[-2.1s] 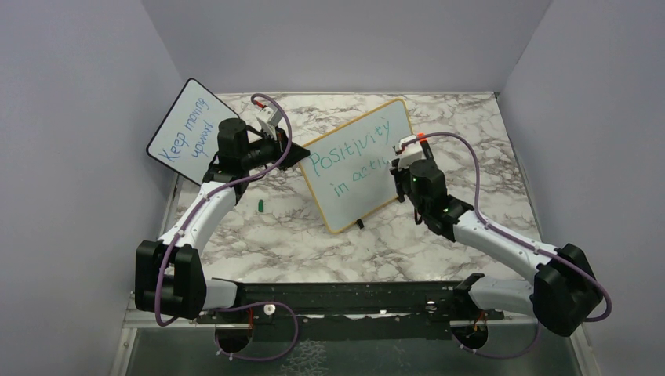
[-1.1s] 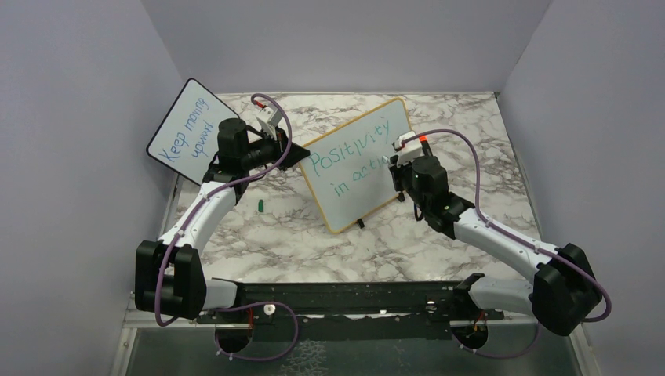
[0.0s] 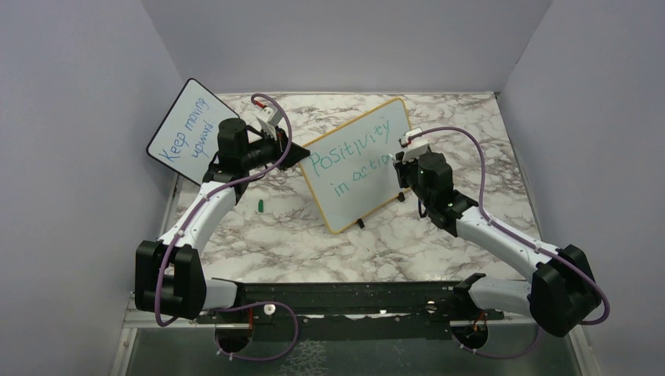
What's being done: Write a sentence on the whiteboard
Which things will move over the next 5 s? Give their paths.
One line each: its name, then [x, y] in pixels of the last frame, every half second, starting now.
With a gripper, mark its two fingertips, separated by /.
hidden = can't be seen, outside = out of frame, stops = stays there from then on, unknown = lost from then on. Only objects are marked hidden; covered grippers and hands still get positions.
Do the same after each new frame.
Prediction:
white marker with green tip: [402, 161] [402, 158] [405, 163] [403, 161] [404, 159] [405, 158] [406, 159] [408, 162] [411, 161] [412, 159] [420, 158]
robot's right gripper: [396, 161]/[399, 160] [396, 159]/[398, 158] [398, 166]/[400, 165] [398, 165]/[400, 164] [397, 160]/[400, 159] [399, 158]/[402, 157] [400, 163]/[403, 162] [402, 165]/[405, 164] [404, 162]/[407, 161] [404, 161]/[407, 160] [414, 156]/[416, 155]

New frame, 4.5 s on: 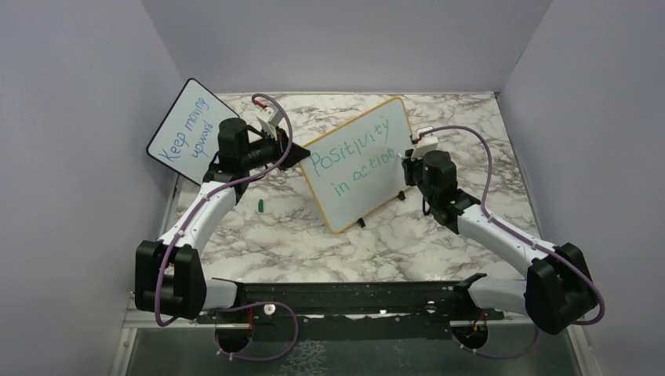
white marker with green tip: [412, 159] [420, 158] [429, 157] [438, 153] [441, 152] [442, 152] [443, 153] [443, 153] [434, 157] [410, 155] [385, 156]
robot's left gripper: [308, 150]/[309, 151] [306, 150]/[310, 152] [281, 141]/[303, 145] [249, 167]/[279, 163] [251, 197]/[268, 192] [256, 208]/[264, 206] [258, 208]/[263, 208] [260, 205]/[263, 204] [259, 200]/[261, 200] [263, 167]/[265, 168] [293, 158]/[295, 160]
robot's right gripper: [404, 161]/[407, 160] [414, 156]/[417, 155] [424, 151]/[427, 151] [439, 149]/[442, 148] [441, 149]/[444, 149] [443, 150]/[446, 149] [442, 150]/[446, 149] [442, 150]/[445, 150] [433, 152]/[436, 151] [405, 151]/[408, 149] [384, 157]/[386, 155]

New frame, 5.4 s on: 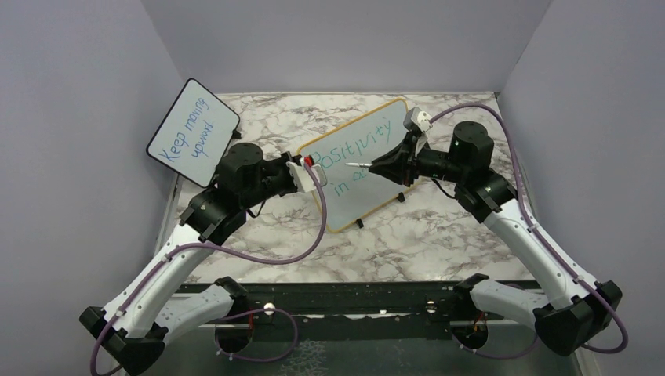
white marker with green tip: [369, 165] [361, 171] [358, 172] [357, 172] [357, 172] [360, 172] [364, 176] stops
green marker cap: hidden [328, 173] [332, 172] [333, 173] [335, 173] [340, 173] hidden hidden [343, 184] hidden hidden
robot's left gripper: [307, 160]/[308, 163] [329, 173]/[329, 176] [331, 171]/[331, 174] [332, 172]/[332, 174] [334, 173]/[334, 176] [342, 175]/[342, 177] [357, 177]/[357, 178] [350, 170]/[351, 178] [330, 181]/[332, 198] [328, 173]/[332, 190] [341, 184]/[341, 187]
robot's right gripper: [370, 166]/[371, 164] [365, 172]/[366, 170] [365, 173]/[365, 171] [364, 173]/[364, 171] [363, 173]/[363, 171] [360, 173]/[360, 171] [355, 176]/[356, 174] [357, 176]/[358, 174] [358, 183]/[359, 181] stops

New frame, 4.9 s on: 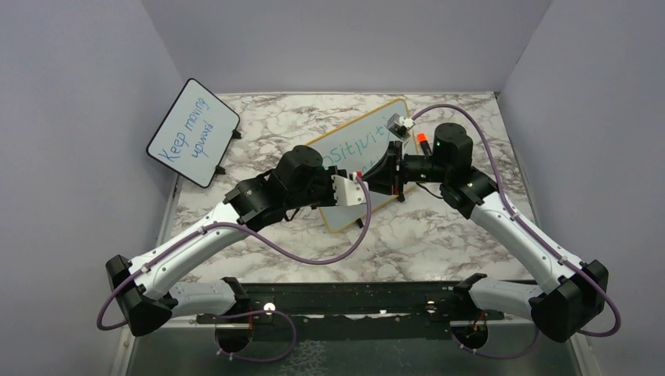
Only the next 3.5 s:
white marker with green tip: [365, 180] [365, 180] [366, 180] [364, 206] [373, 238] stops
robot's left gripper: [340, 181]/[341, 188] [342, 186]/[342, 189] [340, 188]/[340, 191] [320, 176]/[330, 200] [266, 168]/[298, 182] [246, 191]/[279, 190] [218, 185]/[252, 175] [173, 178]/[208, 161]
robot's right gripper: [357, 185]/[357, 183] [356, 185]/[357, 183] [355, 187]/[355, 185] [360, 208]/[361, 207] [372, 241]/[373, 240] [376, 237]/[386, 235] [408, 188]/[433, 190] [478, 154]/[518, 164]

